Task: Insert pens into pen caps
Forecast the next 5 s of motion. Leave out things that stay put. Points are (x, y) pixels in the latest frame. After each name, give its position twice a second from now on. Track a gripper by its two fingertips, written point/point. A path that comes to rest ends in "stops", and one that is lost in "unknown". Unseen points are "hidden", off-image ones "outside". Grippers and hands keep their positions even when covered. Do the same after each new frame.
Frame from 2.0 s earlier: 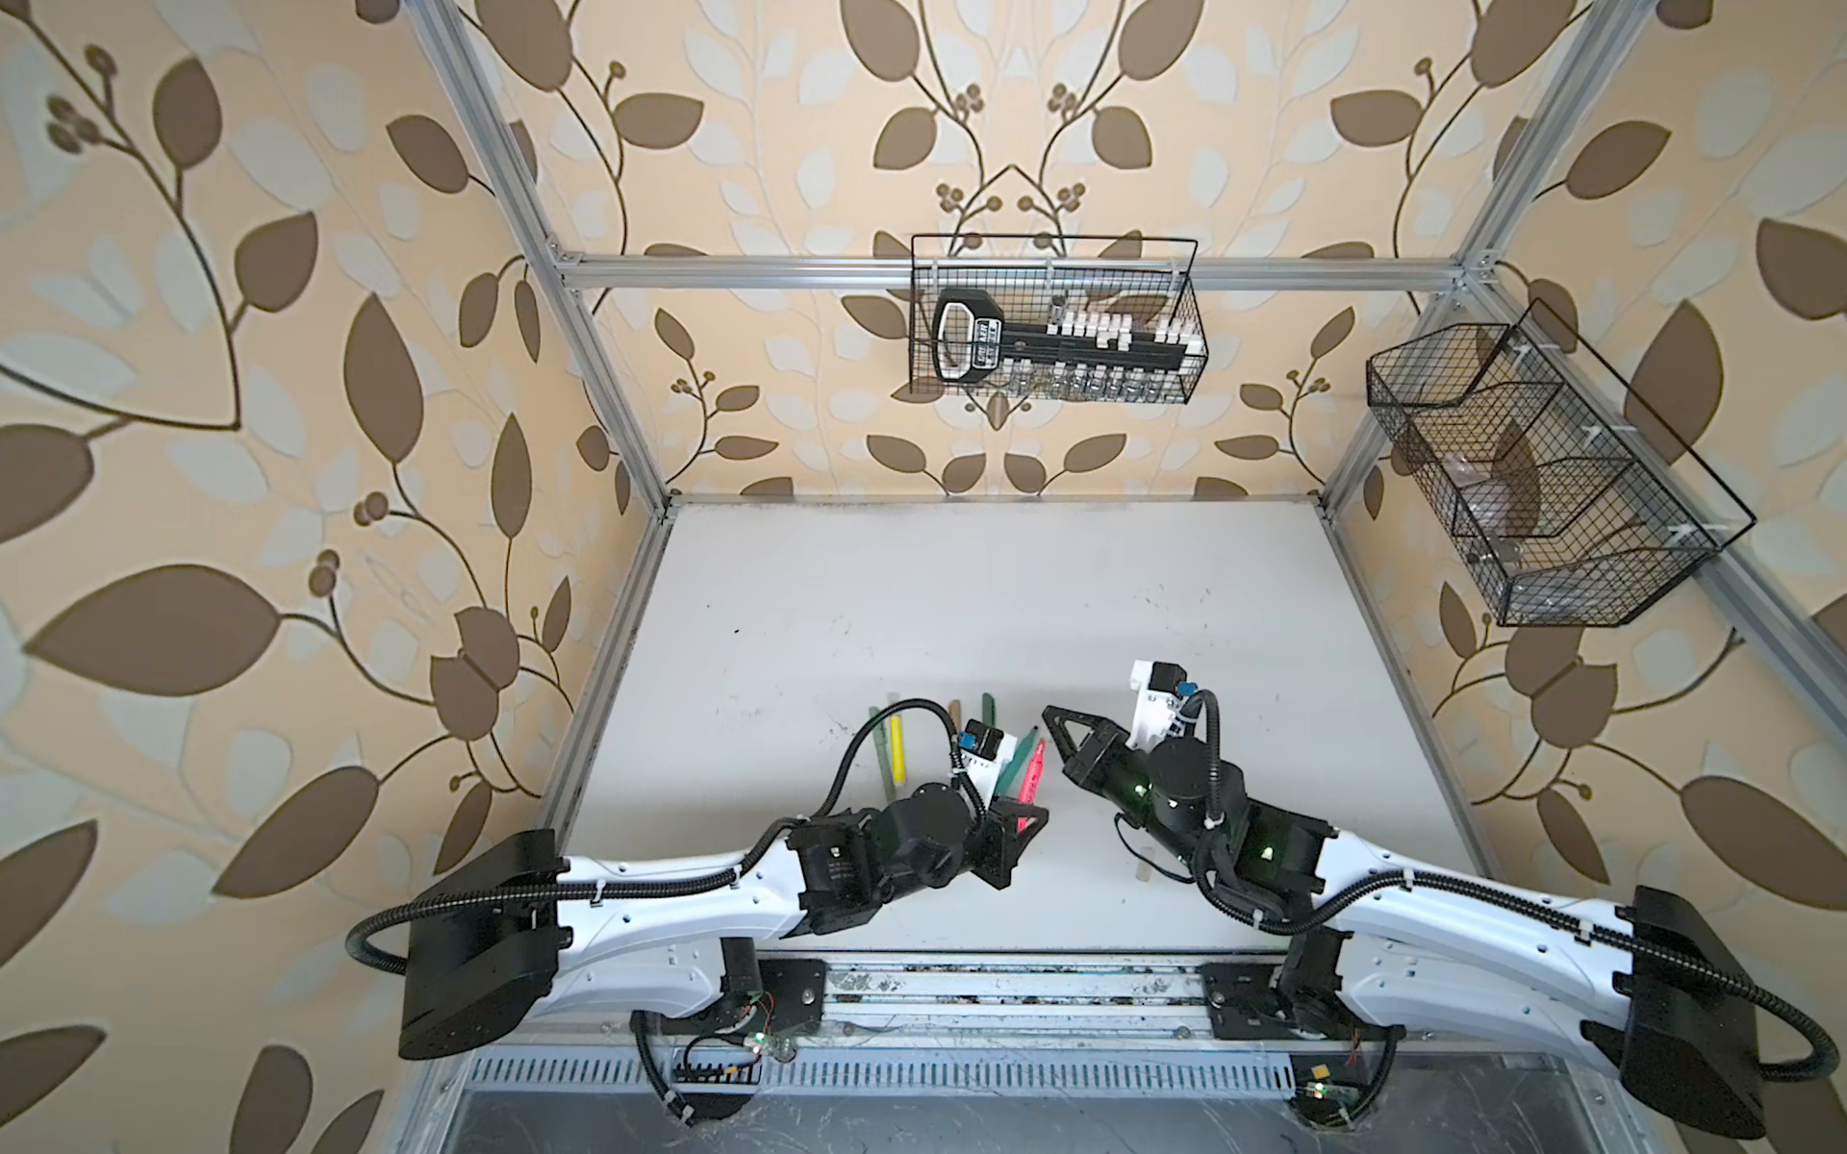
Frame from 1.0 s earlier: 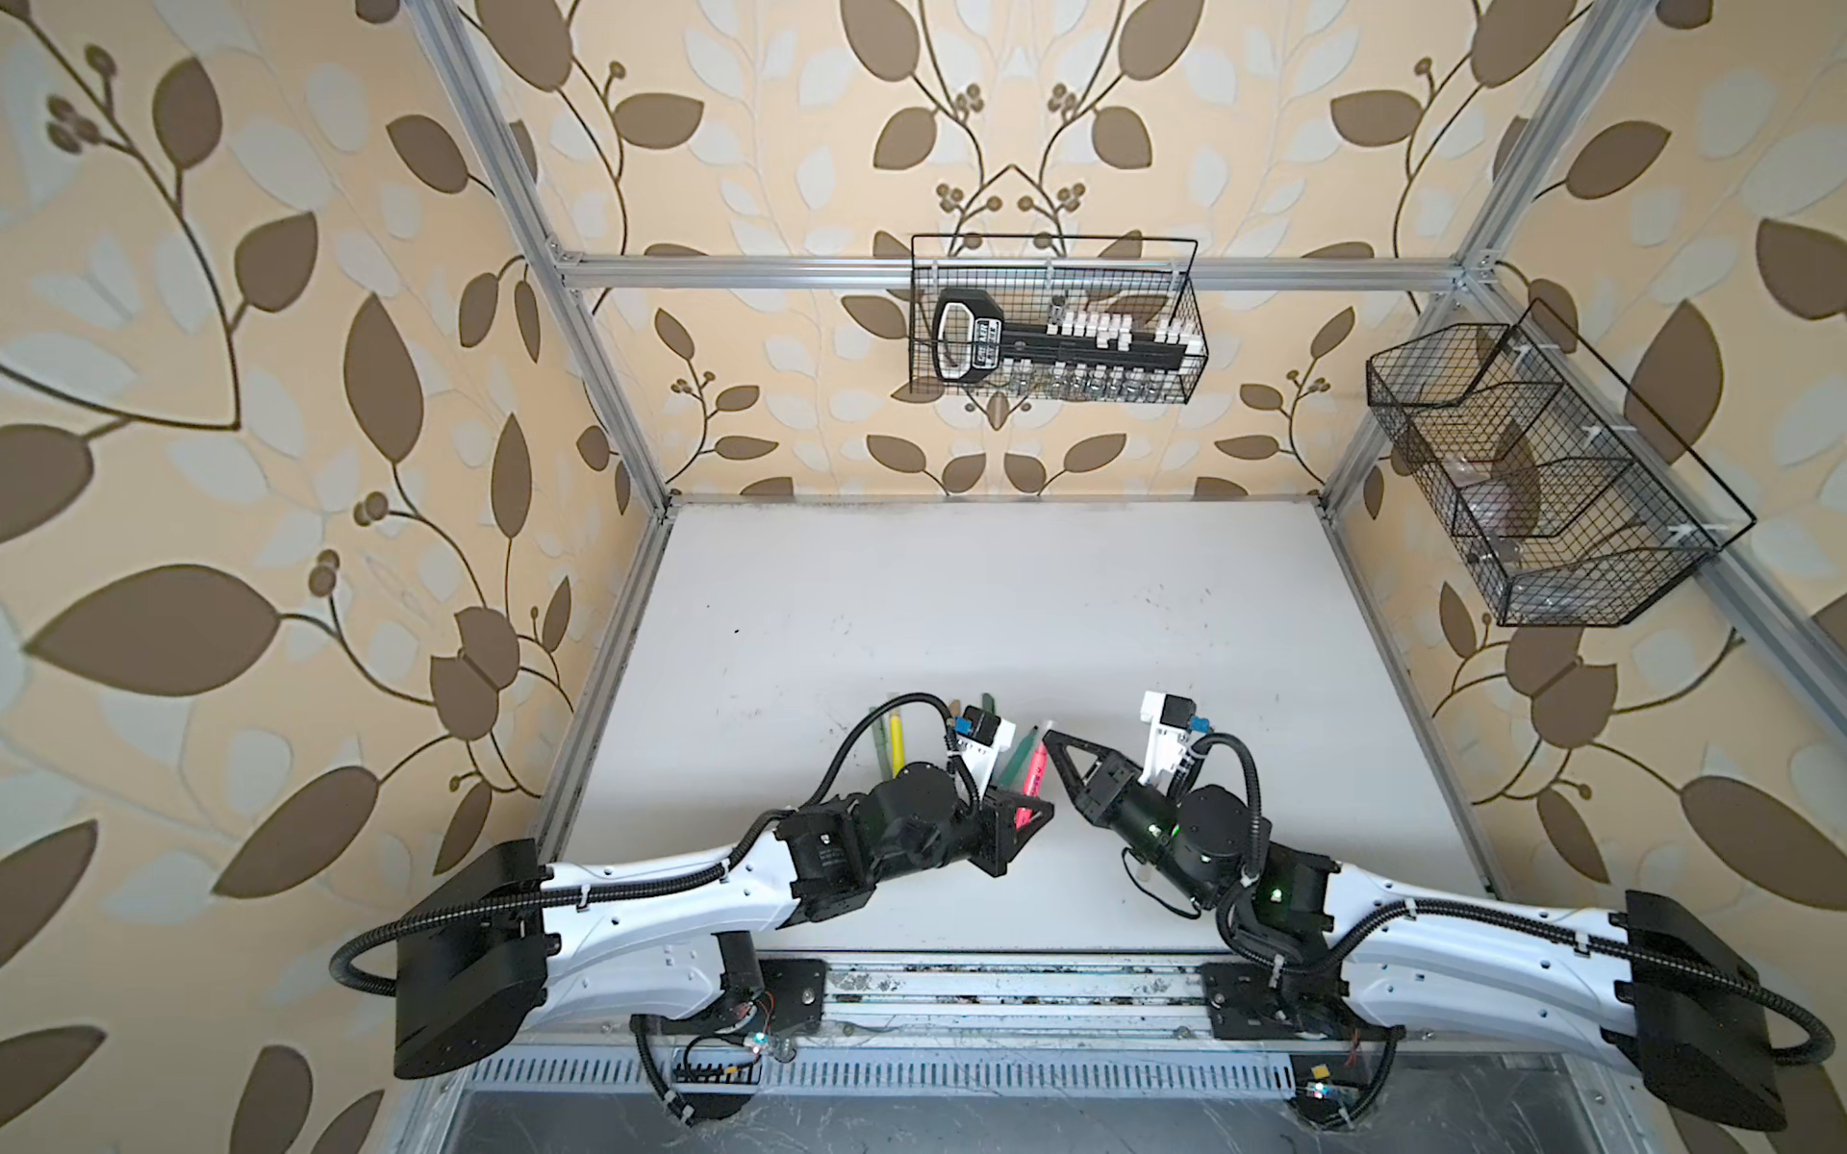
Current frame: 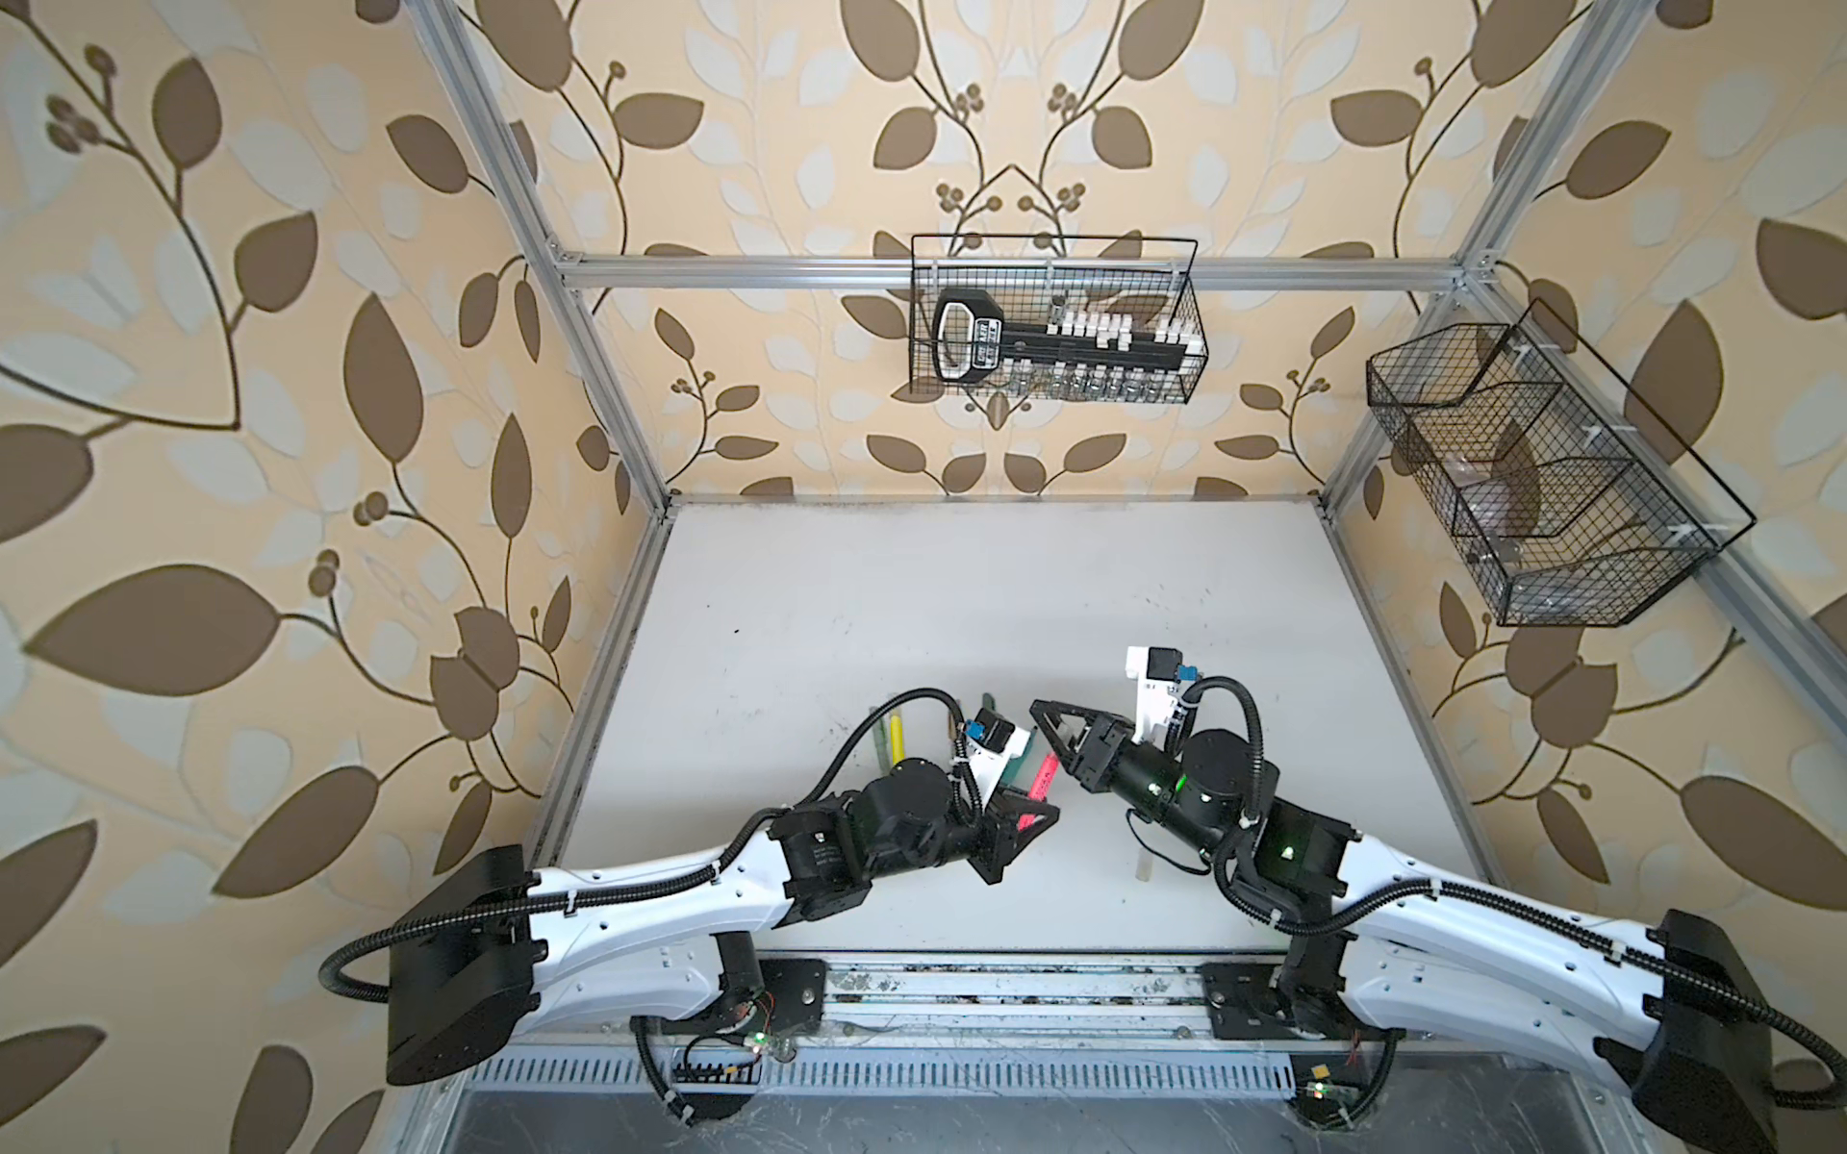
pink highlighter: (1039, 788) (1021, 778) (1003, 768) (967, 735) (851, 687) hidden (831, 747) (836, 728) stops
translucent pinkish pen cap: (1056, 741) (1040, 733) (1023, 725) (983, 694) (846, 646) hidden hidden (814, 690) stops
robot's left gripper: (1048, 806)/(1055, 812) (1036, 802)/(1042, 807) (1009, 778)/(1015, 783) (995, 758)/(1001, 762) (868, 708)/(877, 707) (795, 771)/(804, 767) (770, 775)/(793, 759) (850, 735)/(874, 728) (964, 744)/(984, 749) (1001, 751)/(1022, 760) (1009, 756)/(1028, 765)
robot's right gripper: (1034, 706)/(1047, 708) (1028, 714)/(1034, 715) (1008, 696)/(1012, 697) (991, 671)/(995, 672) (993, 666)/(1039, 678) (979, 594)/(1038, 622) (919, 550)/(981, 575) (968, 556)/(1030, 582) (1045, 561)/(1102, 591) (1153, 598)/(1208, 635) (1217, 639)/(1274, 682)

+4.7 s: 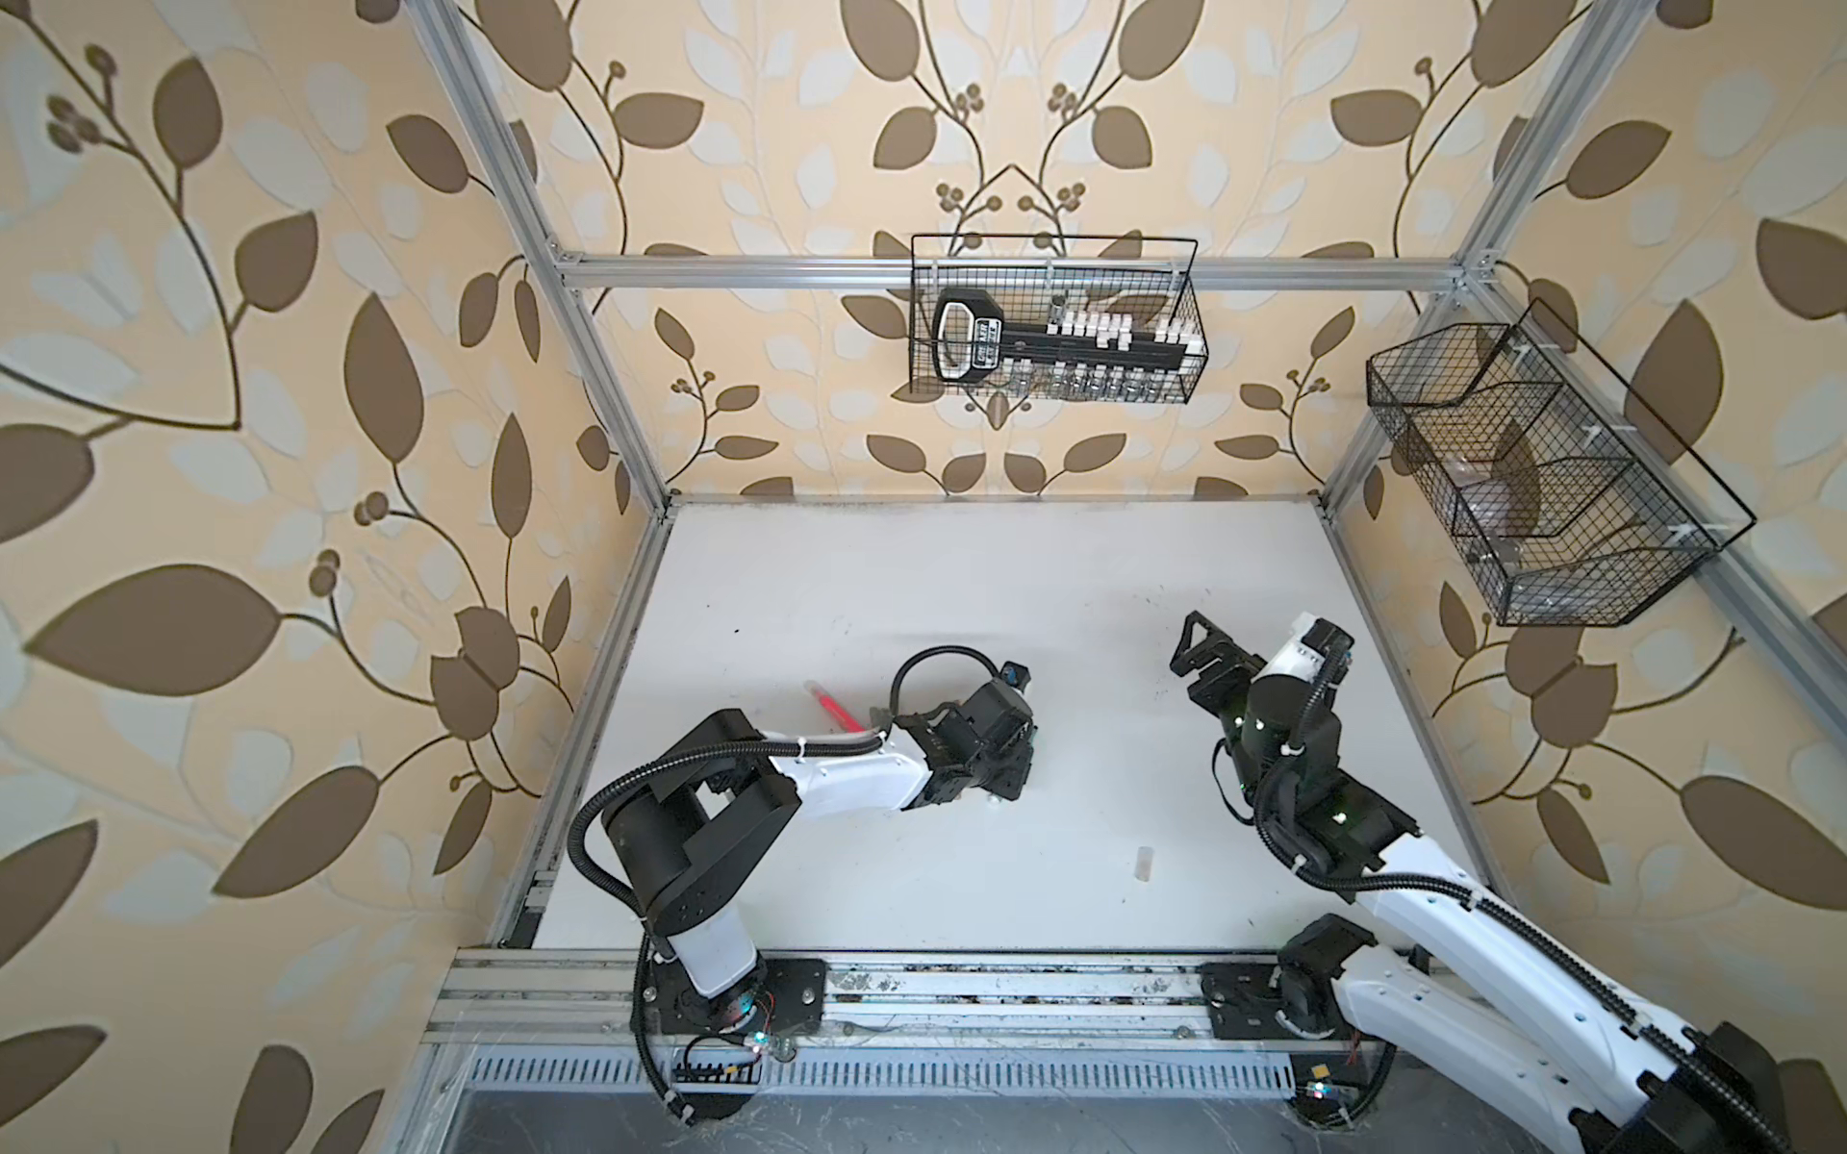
teal highlighter: hidden hidden hidden hidden (1048, 698) (1051, 705) (1054, 714) (1058, 722) (1034, 727) (1004, 730) (981, 732)
robot's left gripper: (1004, 753)/(1025, 762) (1006, 763)/(1028, 775) (1004, 774)/(1016, 781) (1007, 771)/(1013, 774) (1036, 717)/(1043, 720) (1050, 741)/(1056, 744) (1056, 750)/(1062, 753) (1055, 745)/(1069, 753) (1061, 744)/(1069, 748) (986, 735)/(994, 737) (980, 756)/(987, 758)
robot's right gripper: (1192, 616)/(1247, 657) (1210, 645)/(1267, 686) (1200, 653)/(1258, 692) (1190, 659)/(1244, 695) (1116, 689)/(1155, 714) (1058, 696)/(1084, 711) (1053, 695)/(1058, 699) (1049, 697)/(1053, 699) (1062, 693)/(1081, 705) (1103, 778)/(1146, 791) (1106, 834)/(1159, 841)

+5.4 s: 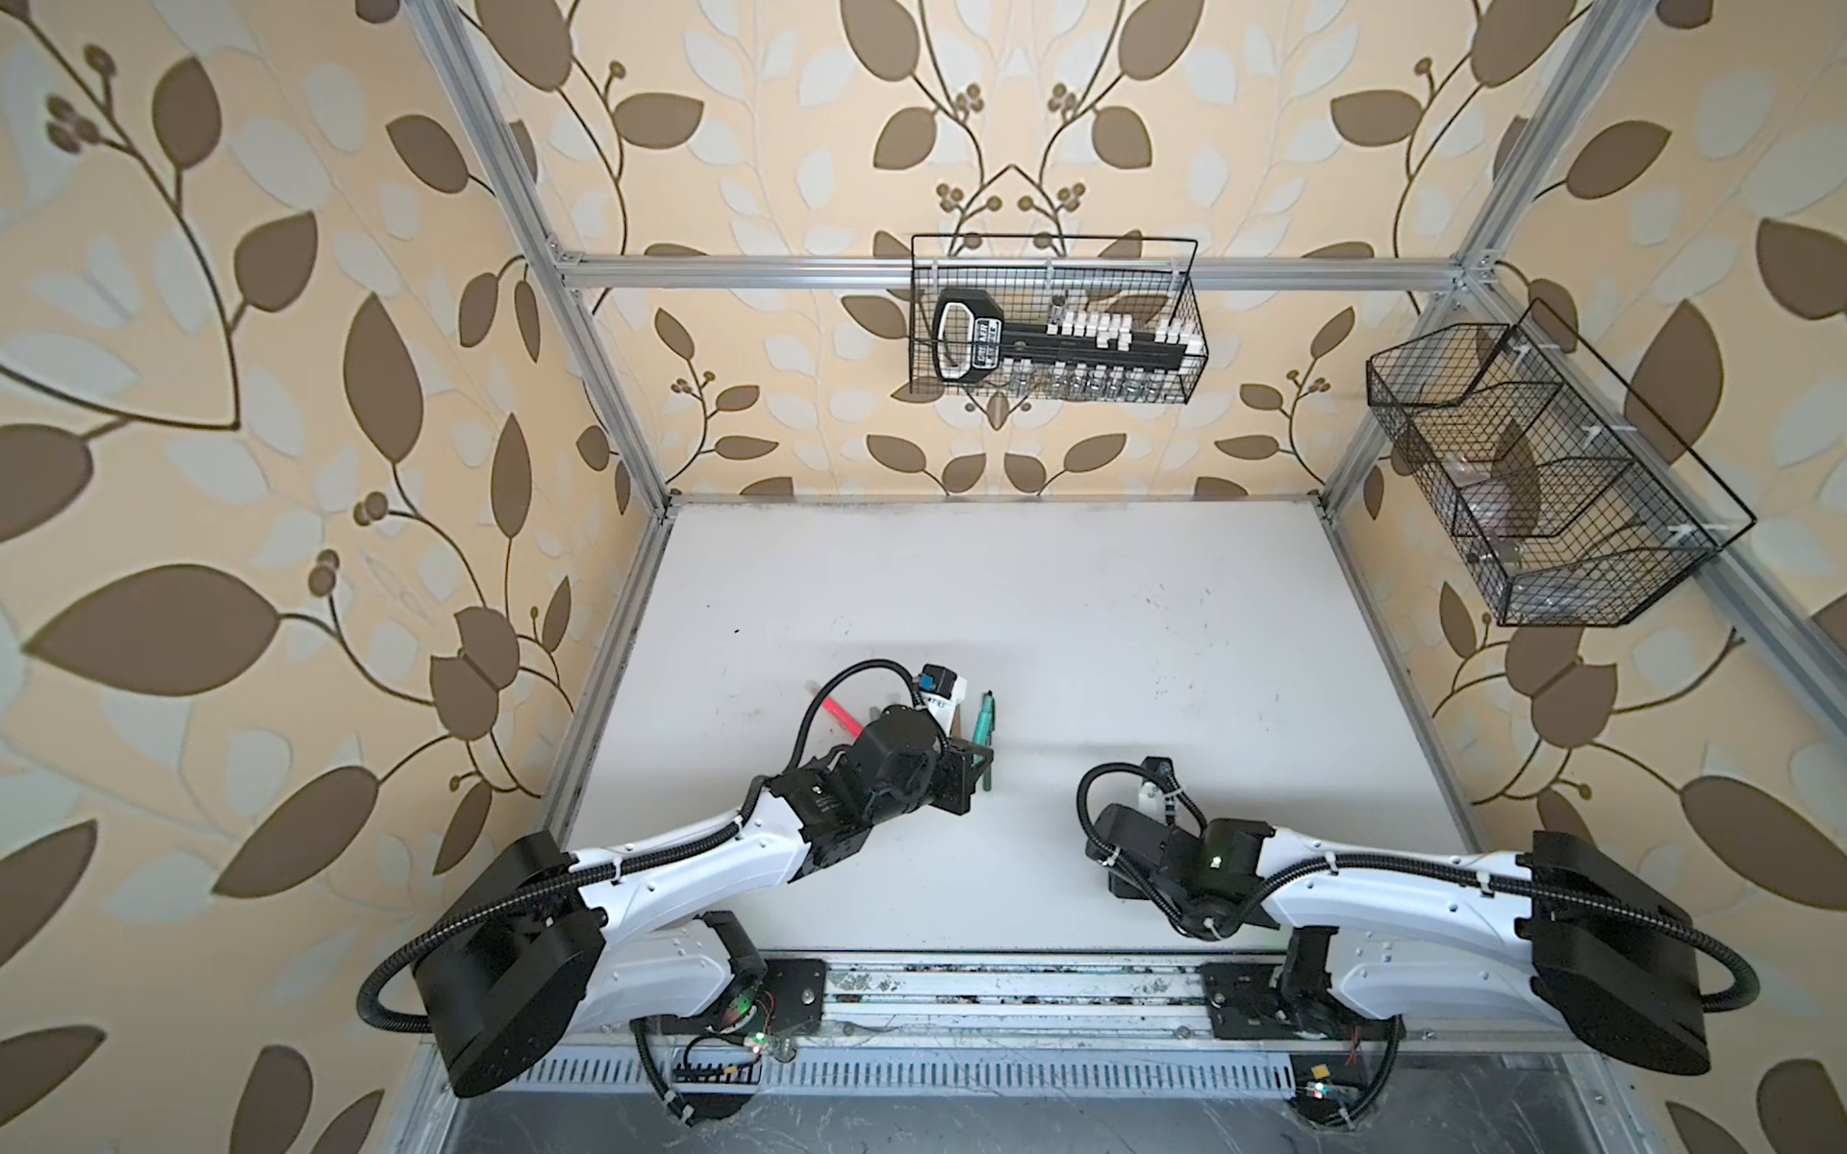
teal highlighter: (981, 730) (981, 727) (982, 727) (989, 734) (1021, 760) (1034, 772) (1047, 783) stops
robot's left gripper: (982, 753)/(989, 755) (983, 750)/(990, 752) (981, 751)/(988, 754) (985, 756)/(992, 759) (1025, 785)/(1032, 789) (1057, 810)/(1064, 815) (1059, 811)/(1066, 816) (1059, 811)/(1066, 816) (1059, 808)/(1067, 813) stops
robot's right gripper: (1114, 854)/(1156, 858) (1126, 853)/(1146, 854) (1123, 857)/(1144, 858) (1132, 862)/(1141, 862) (1140, 774)/(1146, 777) (1117, 697)/(1122, 700) (1080, 704)/(1084, 707) (1068, 712)/(1073, 714) (1074, 714)/(1078, 717) (1072, 722)/(1077, 724) (1063, 735)/(1068, 737)

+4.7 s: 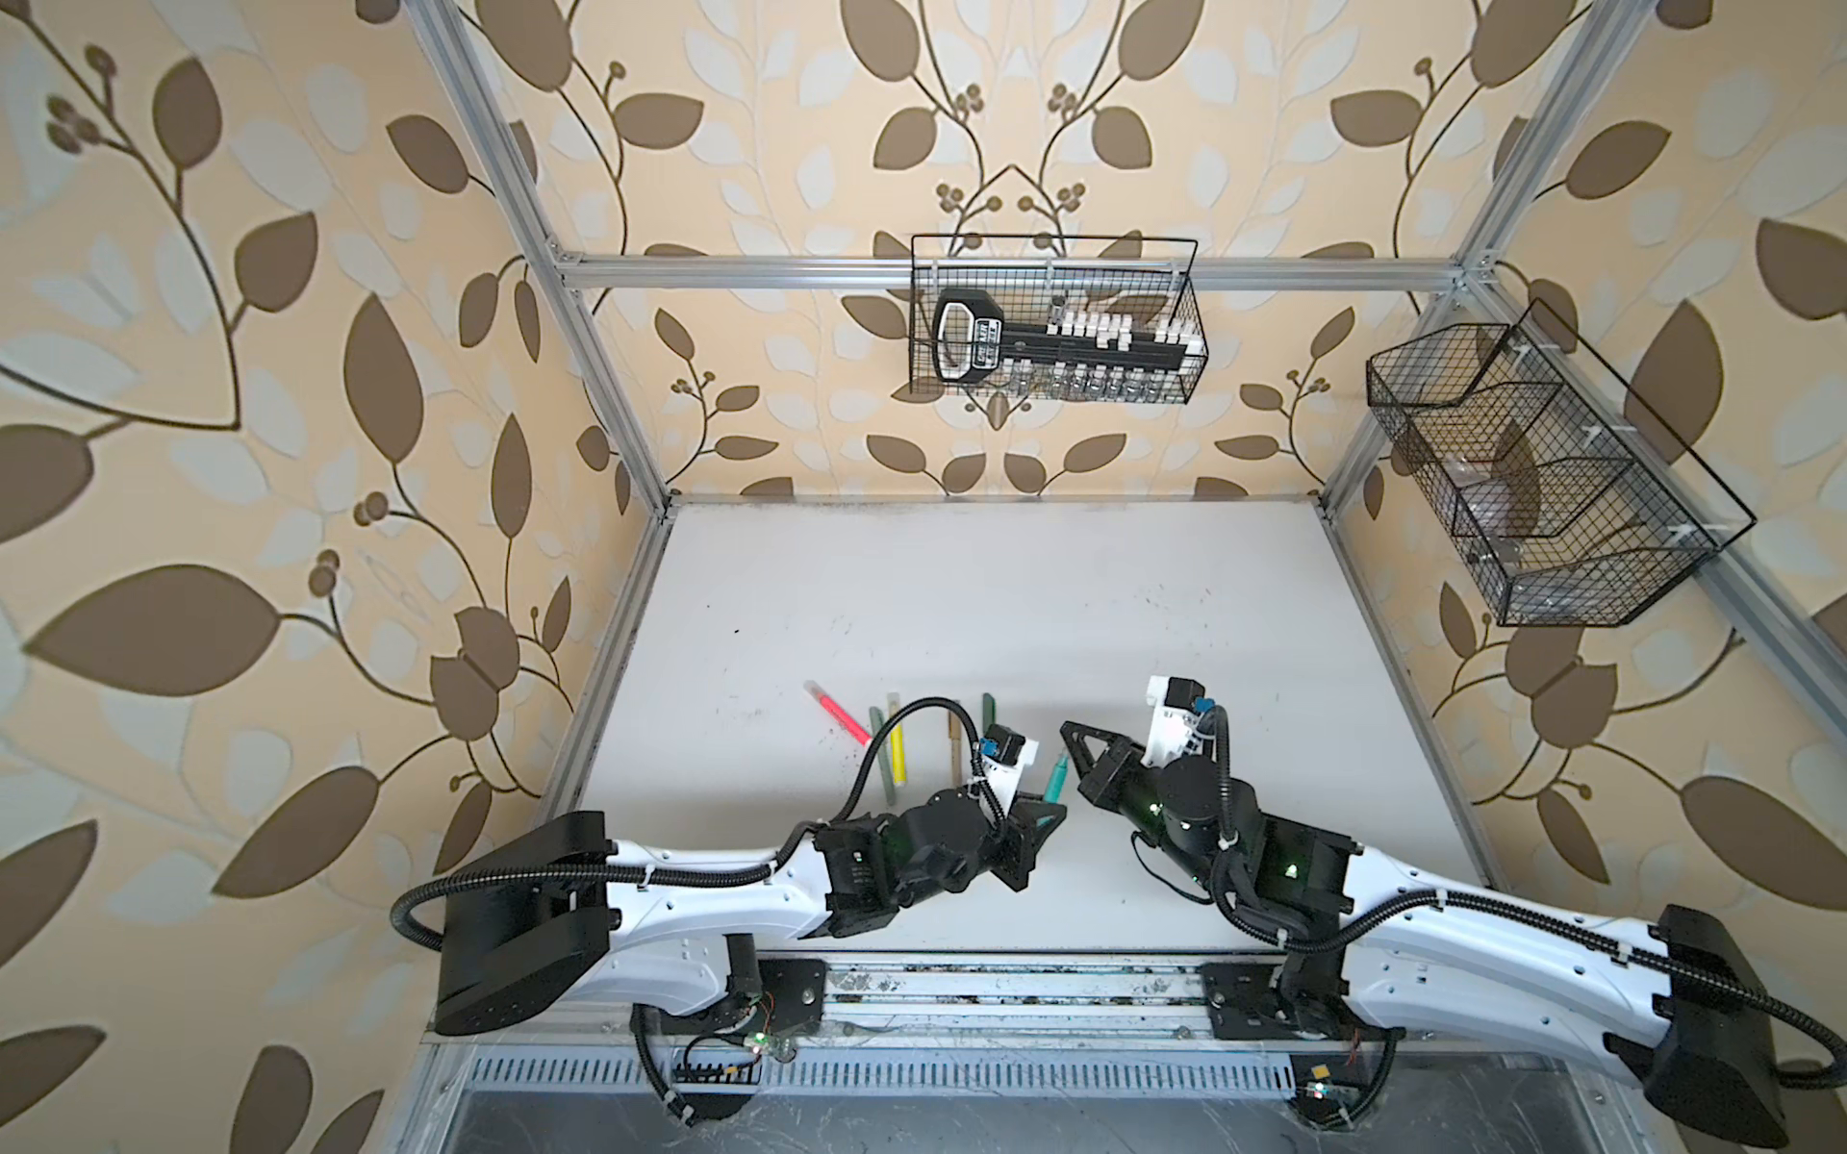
teal highlighter: (1053, 788) (1045, 782) (1059, 788) (1067, 794) (1059, 795) (1053, 793) (1042, 790) (1016, 750) stops
clear pen cap: (1065, 744) (1056, 747) (1075, 753) (1084, 759) hidden hidden hidden hidden hidden hidden (1022, 721)
robot's left gripper: (1053, 803)/(1061, 808) (1048, 789)/(1056, 794) (1059, 796)/(1067, 802) (1067, 811)/(1073, 817) (1060, 804)/(1067, 810) (1055, 796)/(1061, 802) (1046, 799)/(1052, 805) (1032, 750)/(1038, 755) (1029, 789)/(1037, 791) (1052, 757)/(1065, 759) (926, 653)/(1003, 655)
robot's right gripper: (1065, 729)/(1070, 731) (1052, 747)/(1069, 753) (1083, 709)/(1114, 722) (1062, 707)/(1079, 713) (1064, 717)/(1071, 719) (1059, 708)/(1066, 710) (1047, 713)/(1053, 714) (1031, 714)/(1048, 719) (1189, 640)/(1247, 681) (1244, 614)/(1314, 653) (1247, 692)/(1326, 719)

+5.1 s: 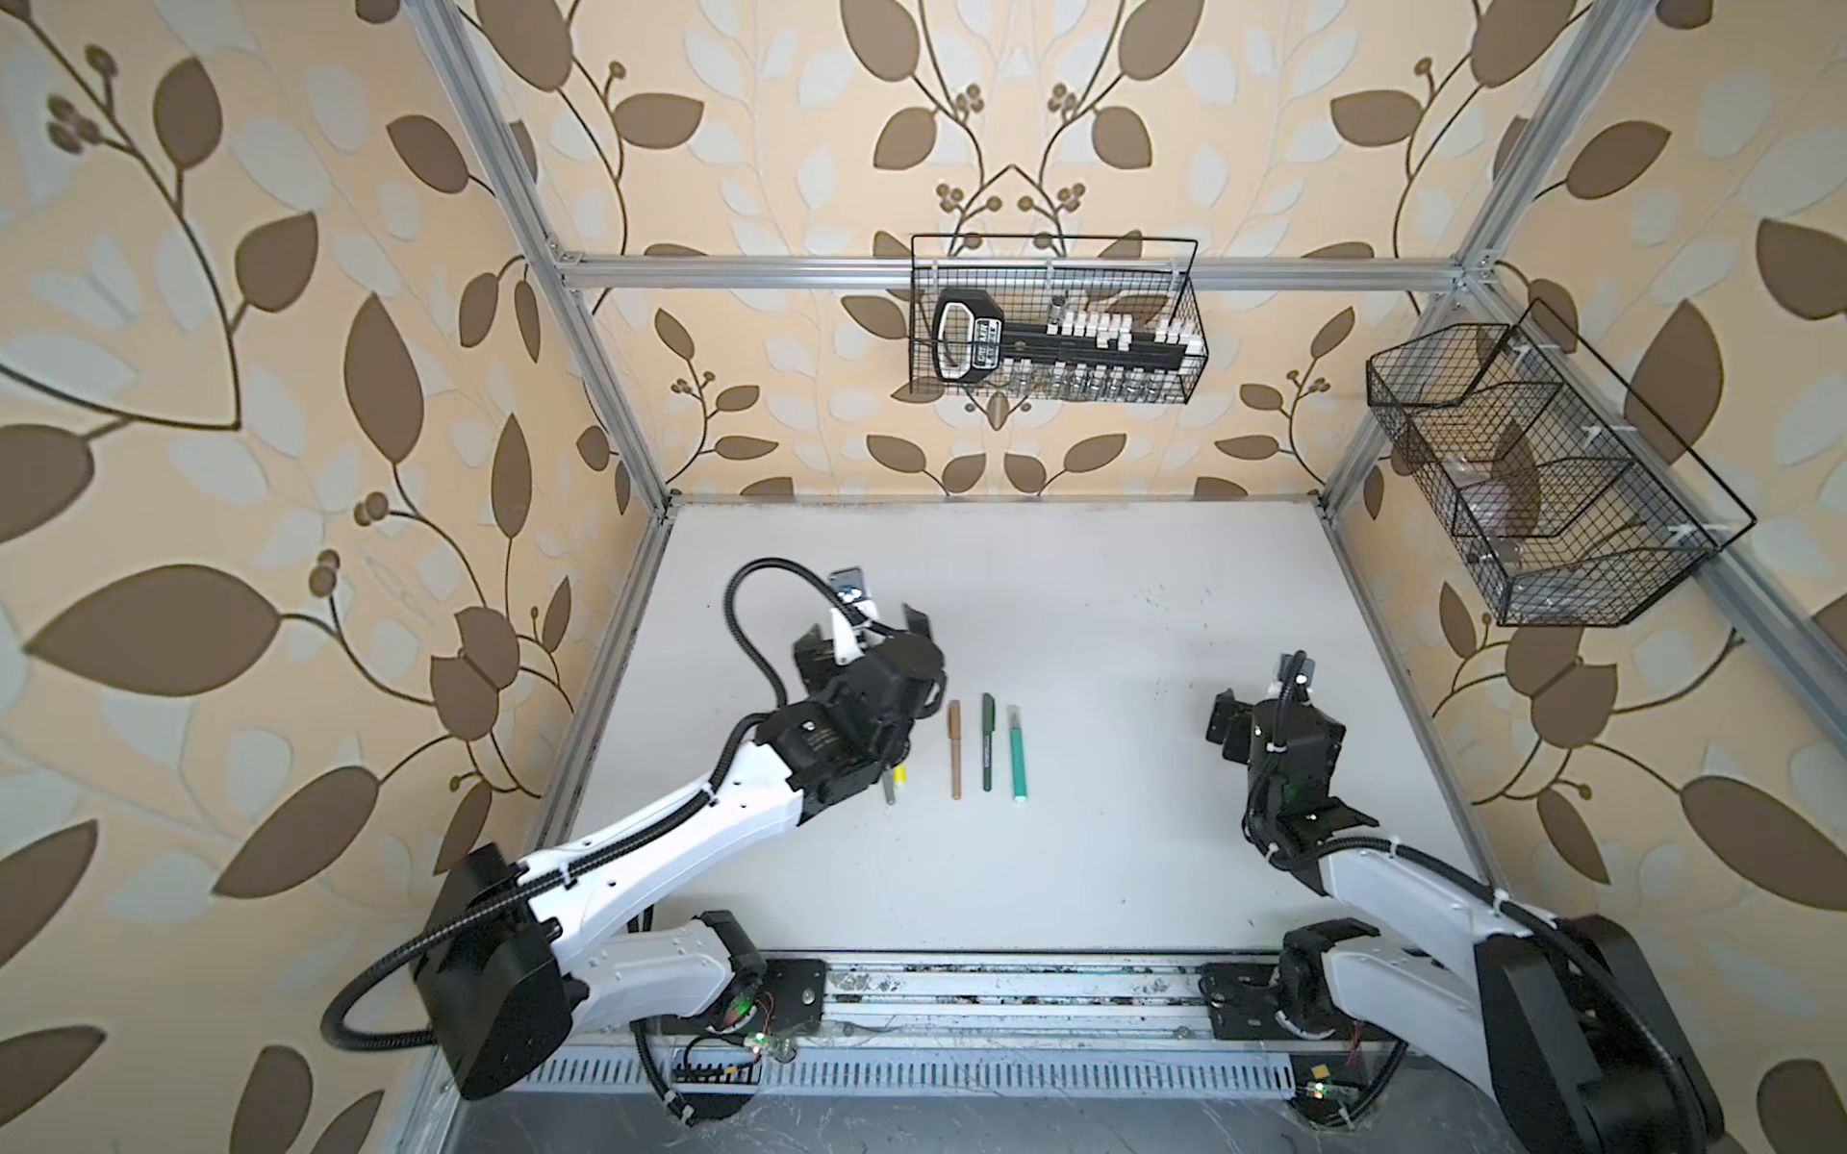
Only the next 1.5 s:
robot's left gripper: (826, 628)/(905, 613) (666, 741)/(737, 716) (697, 705)/(766, 685) (702, 681)/(769, 662)
robot's right gripper: (1231, 693)/(1310, 712) (1225, 667)/(1302, 678) stops

